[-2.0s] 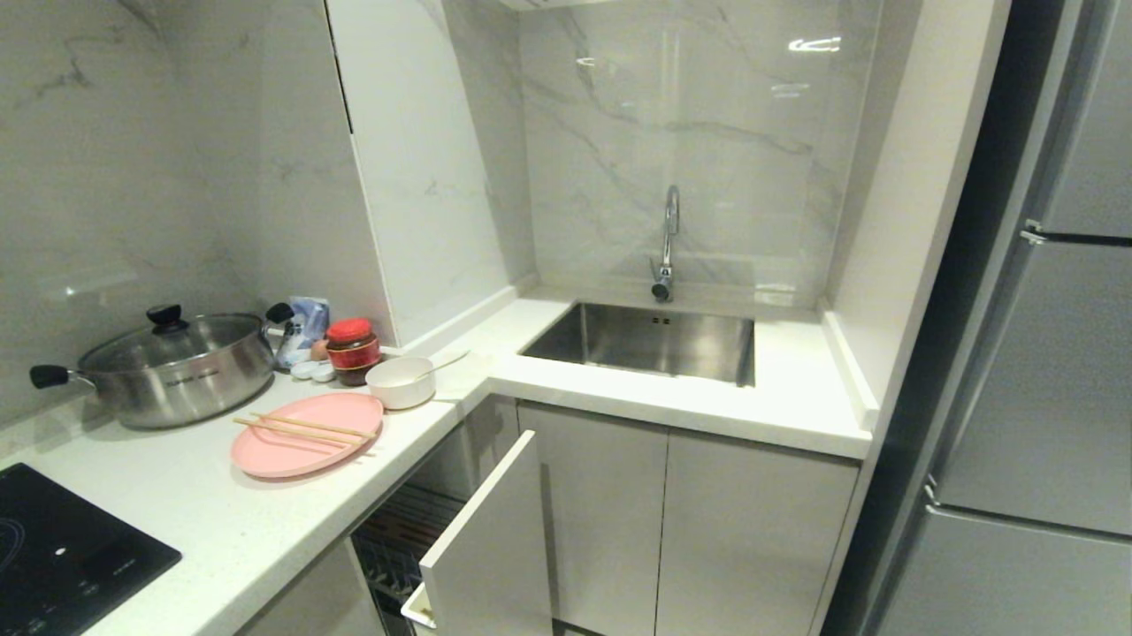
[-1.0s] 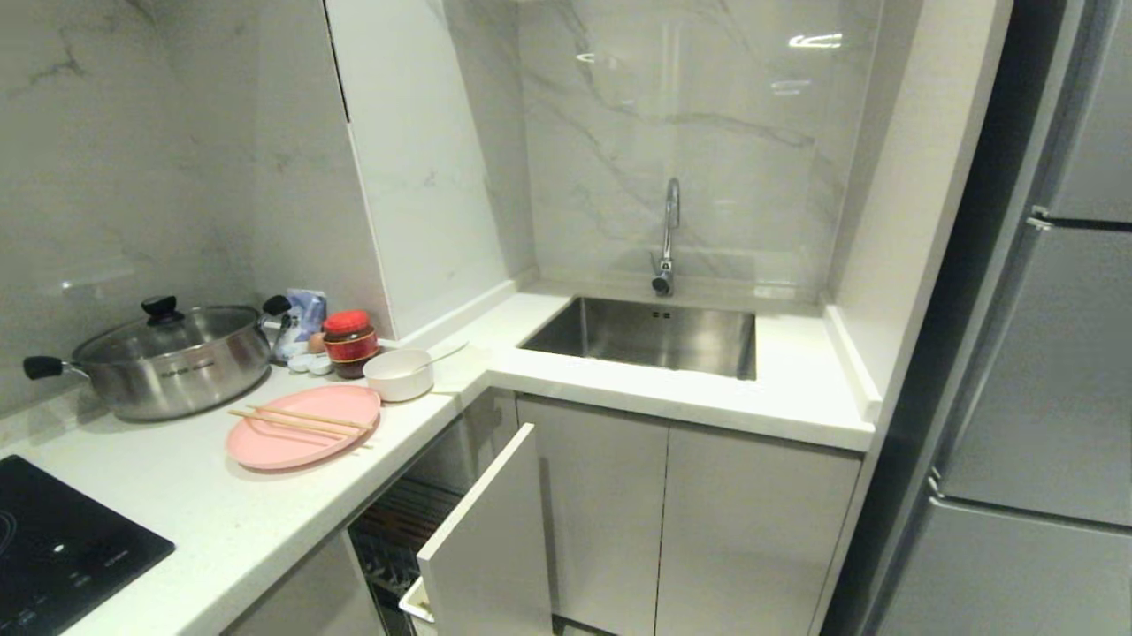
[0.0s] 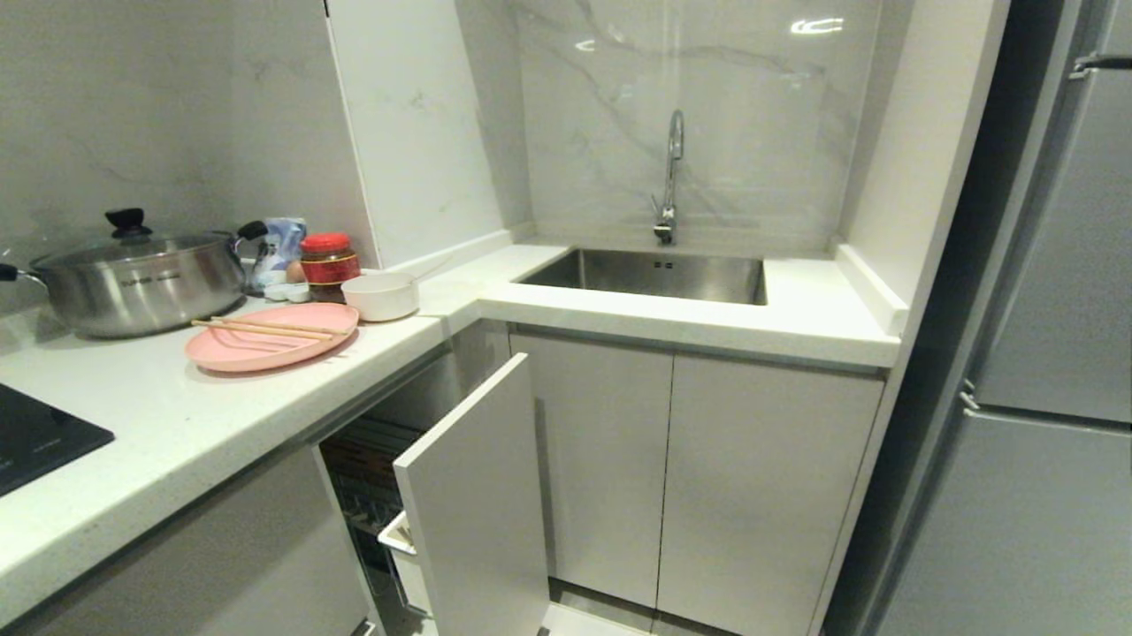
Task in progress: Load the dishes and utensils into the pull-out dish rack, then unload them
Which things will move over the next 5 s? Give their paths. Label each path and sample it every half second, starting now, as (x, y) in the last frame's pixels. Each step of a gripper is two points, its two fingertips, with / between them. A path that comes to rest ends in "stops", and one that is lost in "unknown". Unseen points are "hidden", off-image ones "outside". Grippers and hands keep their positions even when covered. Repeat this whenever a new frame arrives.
robot's left gripper: outside outside outside outside outside outside (259, 228)/(261, 228) (368, 310)/(369, 310) (404, 354)/(406, 355) (402, 366)/(403, 366) (414, 386)/(415, 386)

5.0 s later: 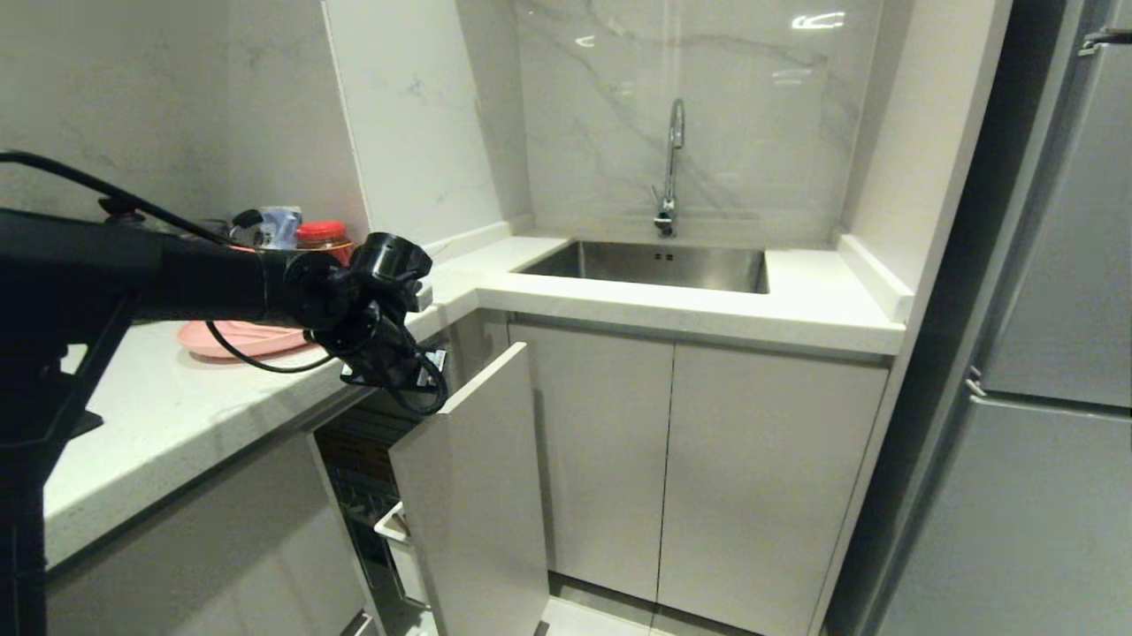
pull-out dish rack drawer: (447, 504) (452, 504) (469, 511) (483, 516) (501, 523) (514, 528) stops
robot's left gripper: (414, 386)/(415, 386) (445, 406)/(447, 406) (476, 418)/(477, 418) (515, 432)/(516, 432) (559, 451)/(560, 451) (597, 470)/(598, 470) (624, 495)/(625, 495) (628, 499)/(630, 499) (558, 425)/(560, 425) (459, 299)/(460, 298) (48, 159)/(49, 159)

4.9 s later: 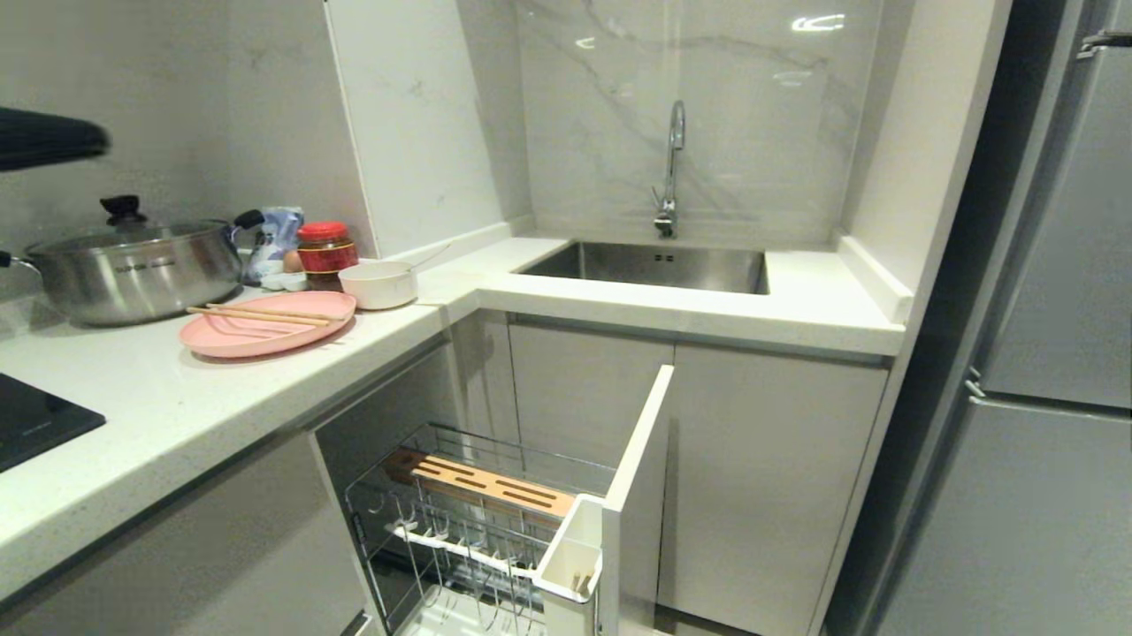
pull-out dish rack drawer: (520, 530) (520, 530) (520, 530) (520, 530) (520, 530) (519, 528) (514, 520) (508, 507) (503, 498) (497, 490) (497, 489)
metal spoon: (412, 269) (412, 269) (412, 269) (412, 269) (412, 269) (404, 259) (379, 230) (343, 191) (314, 163) (293, 143) (292, 141)
robot's left gripper: (138, 161)/(139, 160) outside outside outside outside outside outside outside outside outside outside

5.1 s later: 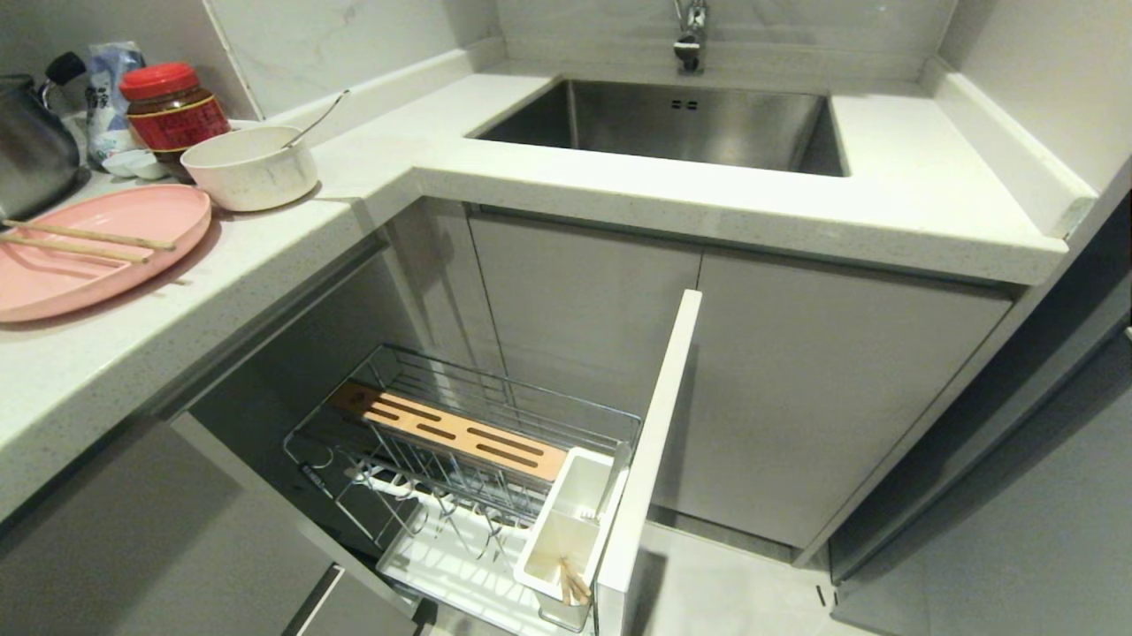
robot's left gripper: outside outside outside (13, 129)/(15, 128) (115, 105)/(117, 104) (199, 121)/(201, 121) (214, 116)/(218, 117) (205, 107)/(282, 143) (239, 104)/(337, 151) (264, 107)/(363, 152) (271, 93)/(371, 138)

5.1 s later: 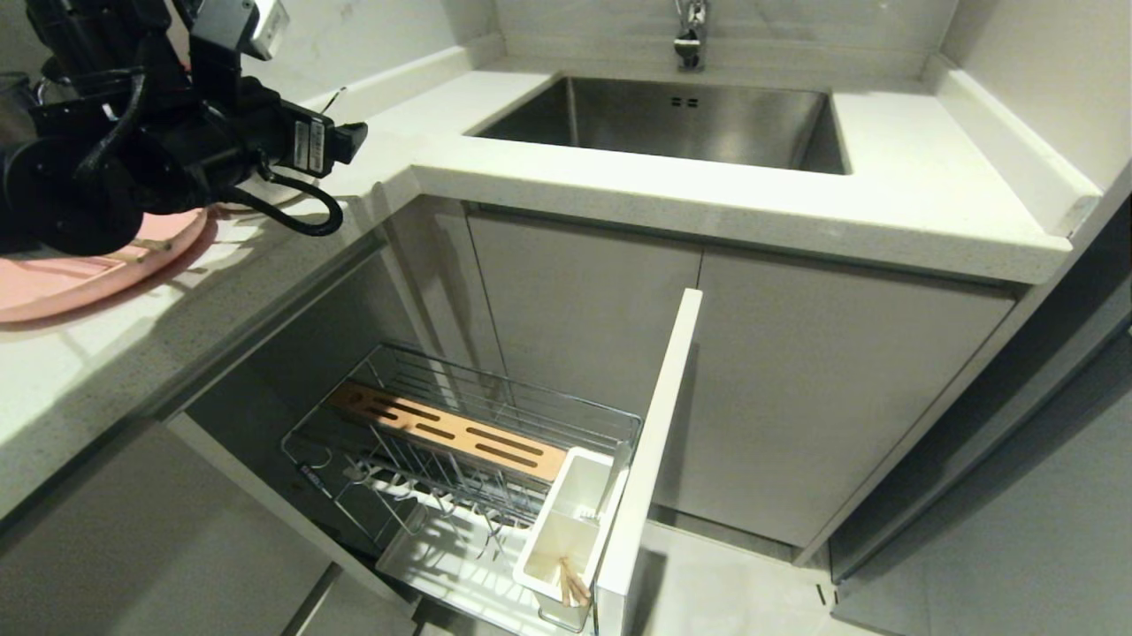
metal spoon: (288, 140) (288, 140) (282, 118) (264, 102) (245, 87) (220, 71) (198, 57) hidden hidden hidden hidden
robot's left gripper: (273, 93)/(373, 137) (308, 108)/(367, 134) (326, 102)/(337, 106) (311, 79)/(319, 82) (278, 66)/(282, 68) (250, 56)/(254, 58) (212, 33)/(217, 34) outside outside (290, 35)/(293, 32) (416, 179)/(420, 178)

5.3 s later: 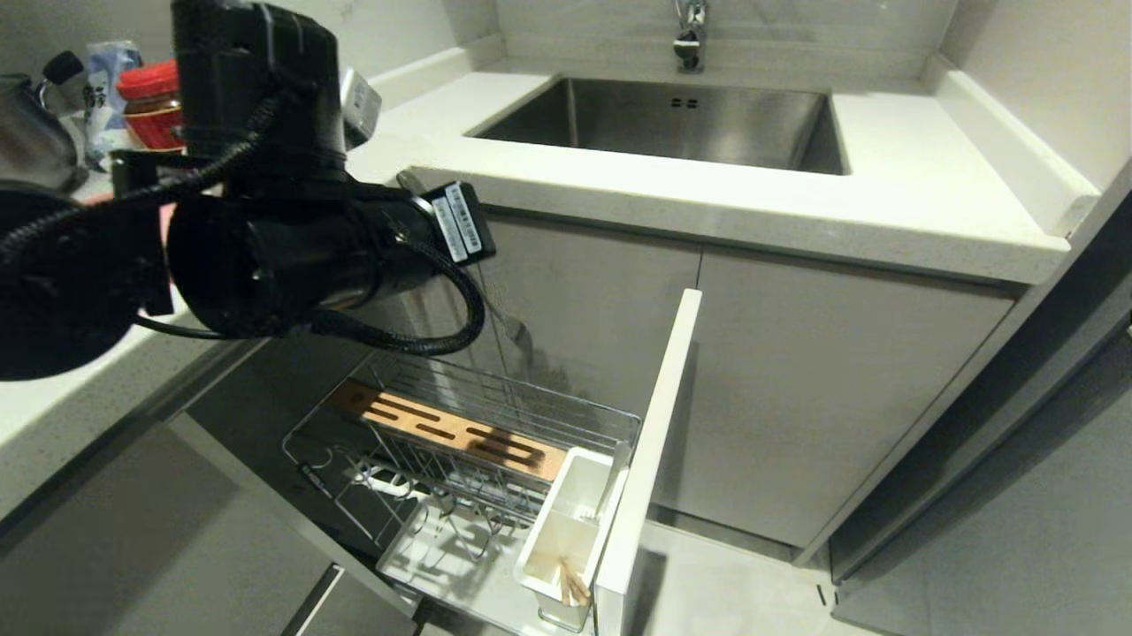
metal spoon: (426, 235) (499, 309) (539, 368) (557, 400) (571, 424) (578, 441) (583, 457) (585, 468) (585, 477) (585, 486) (585, 491)
robot's left gripper: (471, 239)/(474, 238) (529, 306)/(532, 306) (552, 355)/(554, 354) (562, 376)/(565, 376) (568, 395)/(571, 395) (572, 410)/(575, 410) (575, 420)/(577, 420) (576, 426)/(578, 426) (577, 426)/(579, 426) (564, 426)/(593, 426) (547, 407)/(609, 405)

